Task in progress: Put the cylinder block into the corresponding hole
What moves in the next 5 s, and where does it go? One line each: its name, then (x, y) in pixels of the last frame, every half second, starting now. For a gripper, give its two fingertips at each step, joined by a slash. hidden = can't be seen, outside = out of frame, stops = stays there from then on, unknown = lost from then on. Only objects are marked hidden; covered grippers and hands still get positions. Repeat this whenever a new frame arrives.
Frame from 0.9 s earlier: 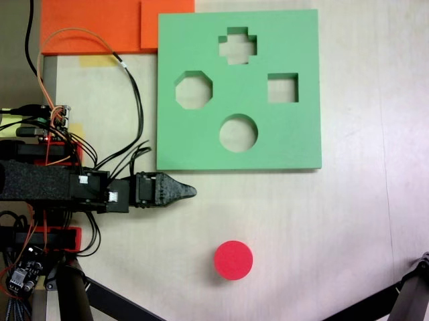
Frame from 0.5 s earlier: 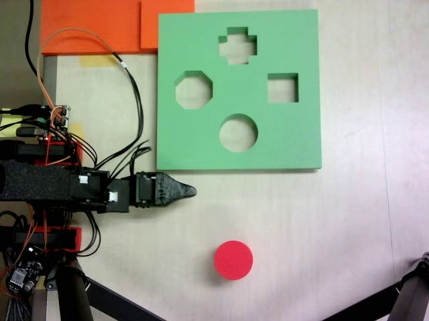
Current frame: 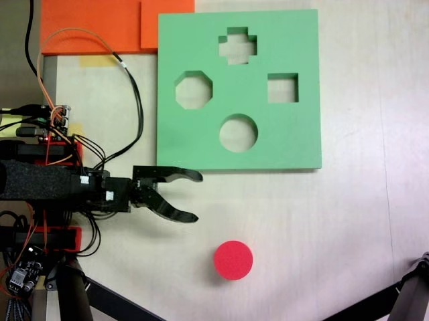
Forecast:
red cylinder block: (233, 260) (233, 260) (233, 262) (235, 261) (236, 189) (235, 138) (234, 128) (237, 129) stops
black robot gripper: (202, 179)/(197, 219) (217, 198)/(200, 245) (239, 241)/(209, 287) (256, 247)/(232, 288) (248, 170)/(244, 215) (240, 116)/(251, 163) (239, 106)/(252, 151) (240, 107)/(252, 155) (222, 112)/(232, 153) (209, 162)/(214, 174) (201, 201)/(203, 201)

